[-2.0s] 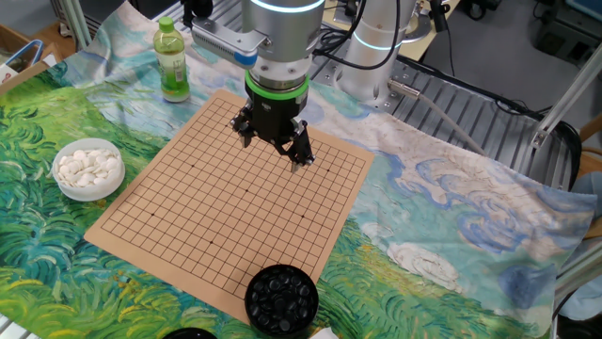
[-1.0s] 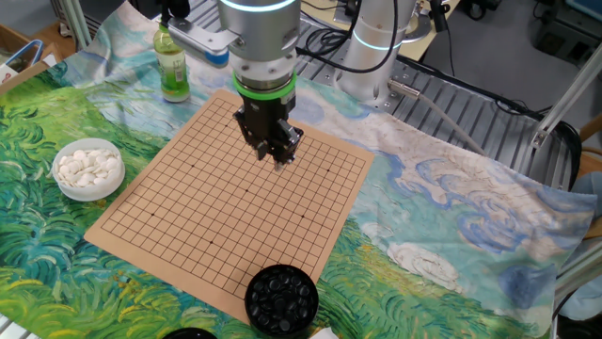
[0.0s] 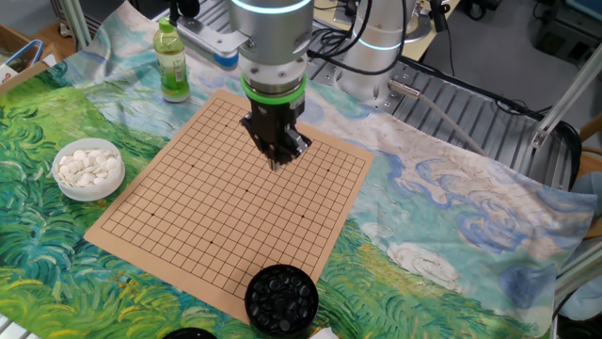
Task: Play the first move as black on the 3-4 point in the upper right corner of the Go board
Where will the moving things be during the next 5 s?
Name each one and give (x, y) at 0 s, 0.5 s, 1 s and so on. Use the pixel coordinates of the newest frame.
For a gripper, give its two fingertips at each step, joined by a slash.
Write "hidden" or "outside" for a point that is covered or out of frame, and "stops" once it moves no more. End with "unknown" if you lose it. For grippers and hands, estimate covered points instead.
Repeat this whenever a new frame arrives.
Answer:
gripper: (277, 168)/(277, 168) (276, 182)/(276, 182) (278, 201)/(278, 201) (275, 223)/(275, 223) (278, 233)/(278, 233) (278, 243)/(278, 243) (290, 241)/(290, 241) (297, 239)/(297, 239) (299, 235)/(299, 235) (311, 219)/(311, 219) (313, 218)/(313, 218)

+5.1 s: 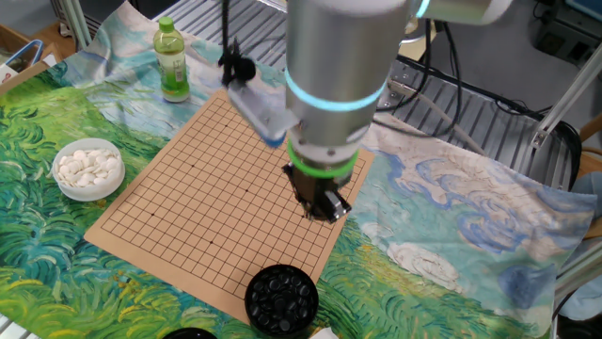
gripper: (313, 216)/(313, 216) (313, 218)/(313, 218) (314, 216)/(314, 216) (314, 216)/(314, 216) (314, 217)/(314, 217) (313, 217)/(313, 217) (312, 232)/(312, 232) (301, 260)/(301, 260) (297, 286)/(292, 276) (292, 305)/(287, 295) (284, 312)/(279, 302)

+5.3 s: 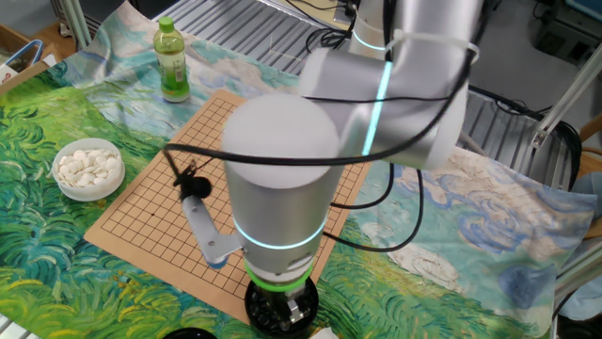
black Go stone: hidden hidden hidden hidden hidden hidden (275, 285) (259, 276) (233, 265) (214, 264) (198, 260)
gripper: (283, 312)/(278, 302) (284, 311)/(279, 302) (284, 311)/(278, 302) (284, 312)/(279, 303) (282, 305)/(281, 303) (280, 289)/(279, 288) (275, 281)/(274, 279) (256, 272)/(255, 270) (234, 266)/(233, 265) (212, 265)/(211, 264) (192, 259)/(191, 258)

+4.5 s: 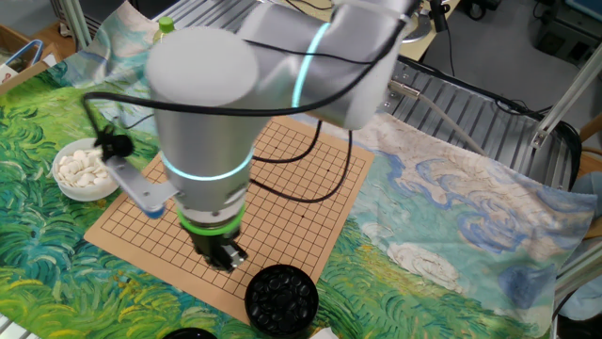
black Go stone: (214, 264) (198, 260) (182, 257) (182, 257) (182, 257) (182, 257) (182, 256) (182, 257) (182, 257) (181, 260) (157, 256)
gripper: (212, 265)/(211, 264) (192, 259)/(191, 258) (184, 257)/(183, 256) (184, 258)/(183, 257) (186, 255)/(184, 254) (185, 258)/(184, 257) (185, 256)/(184, 255) (184, 258)/(183, 257) (185, 257)/(184, 255) (181, 260)/(179, 259) (146, 255)/(145, 254)

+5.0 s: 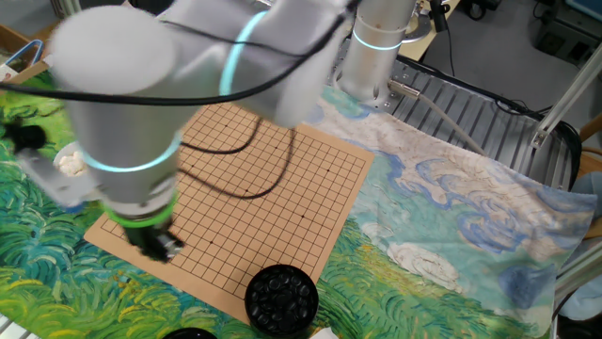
gripper: (146, 255)/(145, 254) (122, 252)/(121, 251) (127, 236)/(126, 235) (131, 233)/(129, 232) stops

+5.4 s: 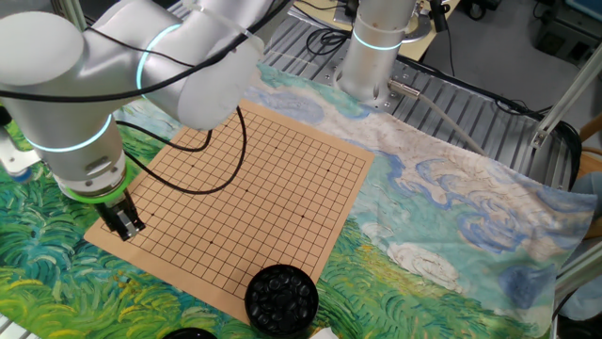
gripper: (130, 233)/(130, 232) (131, 231)/(130, 230) (139, 225)/(138, 224) (138, 222)/(137, 221) (140, 221)/(139, 220) (137, 223)/(137, 222) (140, 223)/(139, 222) stops

